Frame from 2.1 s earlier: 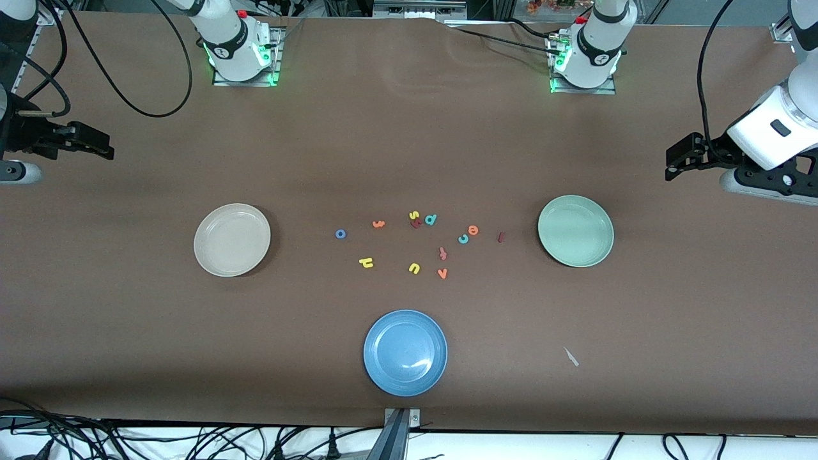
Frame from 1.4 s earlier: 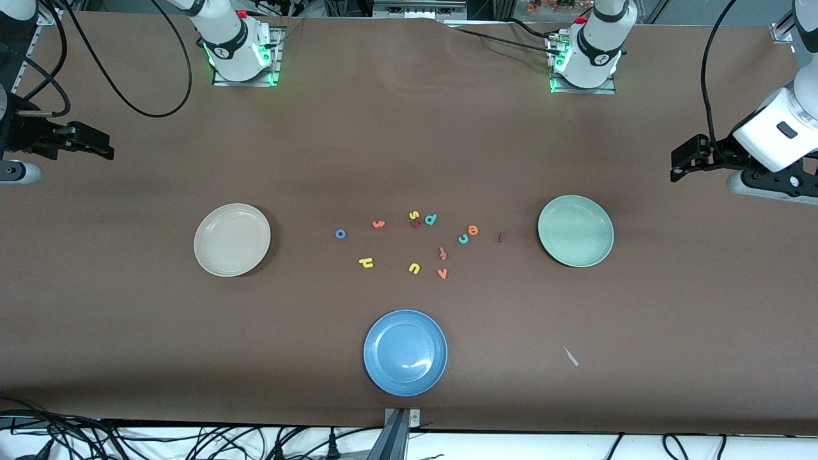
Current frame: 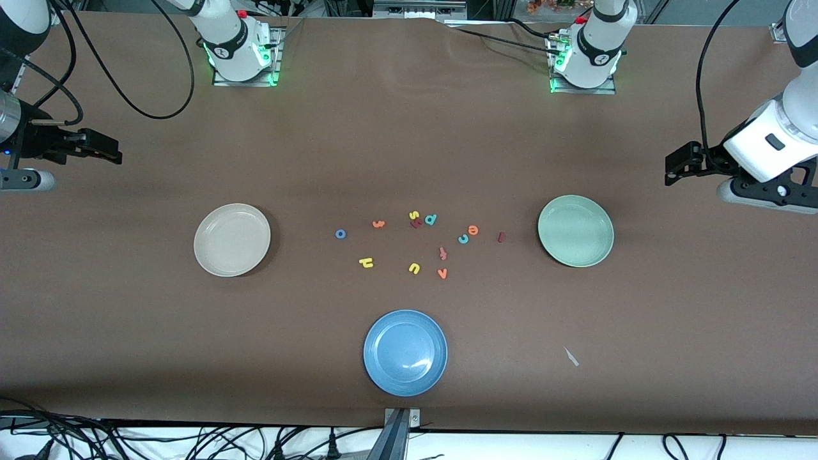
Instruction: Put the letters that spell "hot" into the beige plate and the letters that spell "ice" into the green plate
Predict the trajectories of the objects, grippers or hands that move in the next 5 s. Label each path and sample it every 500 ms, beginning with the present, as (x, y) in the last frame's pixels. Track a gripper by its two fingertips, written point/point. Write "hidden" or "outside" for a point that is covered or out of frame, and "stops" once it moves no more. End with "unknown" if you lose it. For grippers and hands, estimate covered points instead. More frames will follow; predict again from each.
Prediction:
robot's left gripper: (668, 180)/(721, 188) (645, 178)/(696, 188) (577, 190)/(620, 205) (509, 215)/(543, 231) (499, 219)/(522, 230) (486, 222)/(505, 230) (490, 227)/(506, 234) (497, 232)/(503, 235) (528, 240)/(531, 241) (557, 221)/(560, 221) (556, 222)/(566, 224)
robot's right gripper: (68, 159)/(118, 159) (67, 160)/(118, 160) (69, 162)/(120, 162) (107, 184)/(154, 183) (191, 207)/(233, 211) (252, 219)/(288, 225) (300, 216)/(331, 226) (319, 216)/(349, 227) (319, 224)/(350, 231) (324, 228)/(349, 233) (329, 232)/(348, 235)

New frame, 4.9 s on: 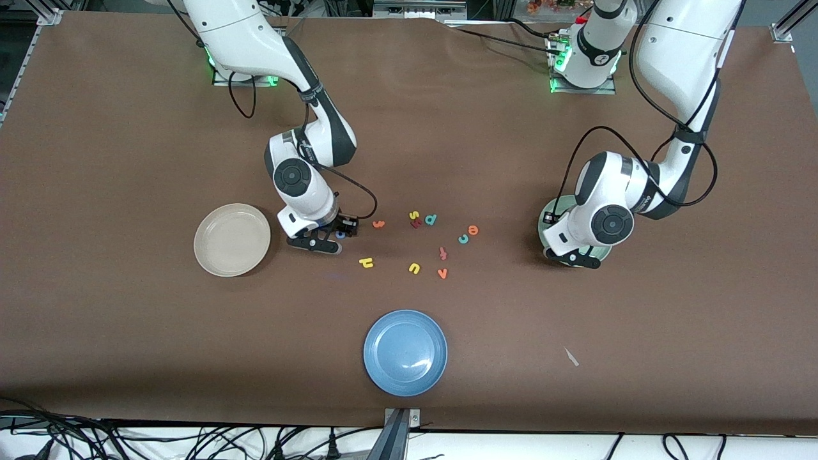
orange letter e: (473, 230) (473, 230) hidden hidden hidden hidden hidden hidden hidden (557, 231) (557, 231)
blue letter o: (340, 234) hidden hidden hidden hidden hidden (231, 238) hidden (231, 238) stops
robot's left gripper: (558, 221)/(563, 223) (532, 224)/(562, 233) (475, 215)/(507, 231) (463, 221)/(486, 232) (460, 223)/(481, 233) (468, 229)/(478, 234) (497, 225)/(506, 228) (549, 225)/(559, 228) (544, 226)/(570, 232) (495, 224)/(528, 236) (461, 233)/(495, 237)
robot's right gripper: (327, 231)/(349, 235) (332, 234)/(348, 237) (335, 236)/(346, 237) (335, 236)/(345, 237) (333, 235)/(342, 237) (271, 235)/(282, 234) (224, 234)/(237, 232) (214, 233)/(246, 231) (265, 229)/(299, 233) (311, 222)/(342, 233) (336, 211)/(362, 231)

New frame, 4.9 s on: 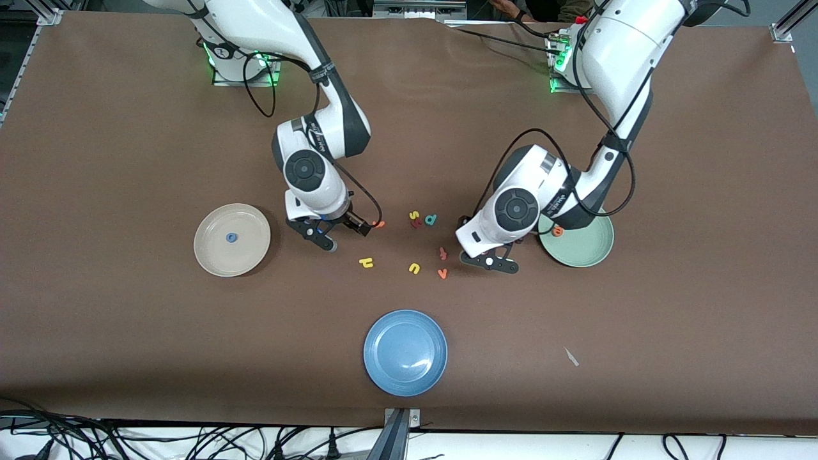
robot's left gripper: (467, 230)/(501, 237) (448, 244)/(479, 240) (450, 240)/(469, 235) (455, 238)/(463, 236) (487, 234)/(496, 232) (538, 228)/(547, 226) (559, 233)/(578, 231) (553, 241)/(592, 239) (579, 224)/(626, 225) (644, 191)/(695, 195) (662, 181)/(711, 183)
robot's right gripper: (333, 213)/(360, 231) (347, 217)/(369, 240) (357, 217)/(377, 242) (367, 214)/(386, 238) (369, 215)/(387, 237) (374, 217)/(388, 234) (377, 220)/(387, 232) (377, 221)/(385, 232) (377, 224)/(383, 231) stops

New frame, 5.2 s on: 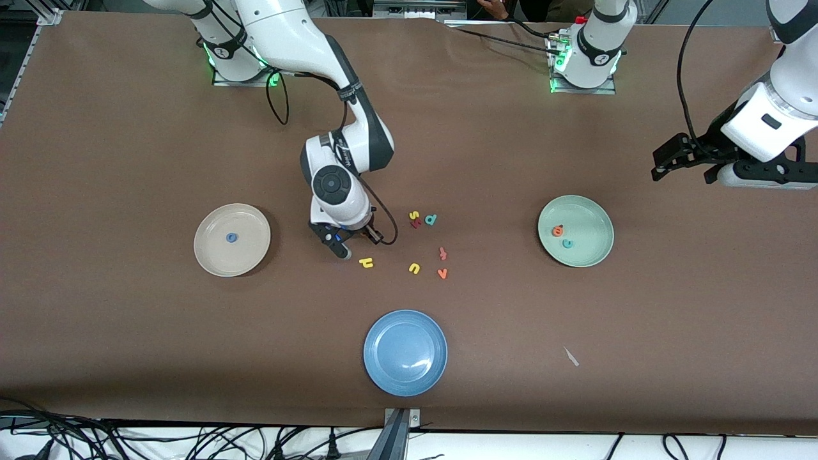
robot's right gripper: (365, 230)/(370, 234) (312, 222)/(319, 225) (251, 215)/(258, 216) (222, 218)/(230, 218) (215, 212)/(245, 214) (263, 213)/(291, 229) (315, 226)/(336, 251) (332, 235)/(352, 261) (350, 245)/(368, 271) (354, 243)/(371, 270) (356, 246)/(372, 273)

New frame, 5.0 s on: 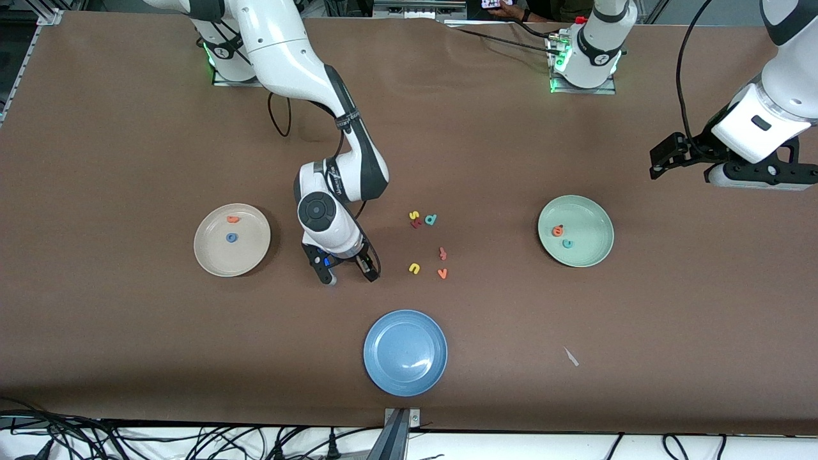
robot's right gripper: (357, 247)/(373, 274) (355, 251)/(371, 278) (357, 254)/(371, 279) (360, 258)/(371, 277) (363, 260)/(372, 274) (366, 262)/(372, 272) (367, 264)/(371, 271) (356, 256)/(362, 263) (307, 244)/(315, 250) (247, 229)/(256, 232) (222, 228)/(239, 233)

